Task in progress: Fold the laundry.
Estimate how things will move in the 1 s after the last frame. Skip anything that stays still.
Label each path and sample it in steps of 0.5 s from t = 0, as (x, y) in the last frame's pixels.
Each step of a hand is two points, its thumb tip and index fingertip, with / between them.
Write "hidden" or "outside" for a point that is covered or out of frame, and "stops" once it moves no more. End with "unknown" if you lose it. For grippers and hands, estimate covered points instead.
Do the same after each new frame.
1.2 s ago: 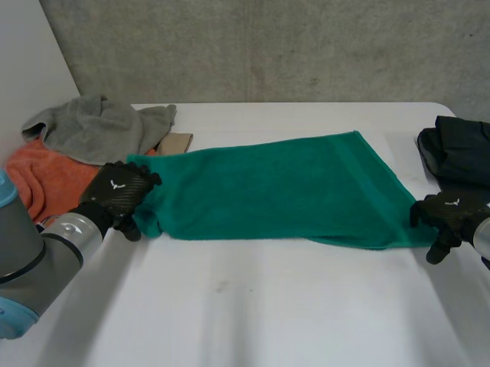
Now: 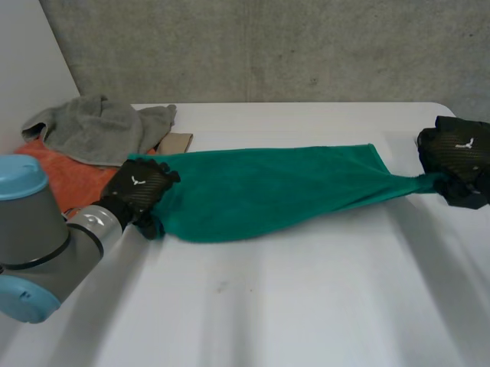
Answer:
green towel: (270, 188) (279, 191) (284, 206)
left robot hand: (152, 235)/(177, 180) (163, 222)/(178, 190) (147, 190)/(158, 171)
right robot hand: (439, 187)/(433, 177) (450, 187)/(442, 174) (429, 156)/(420, 143)

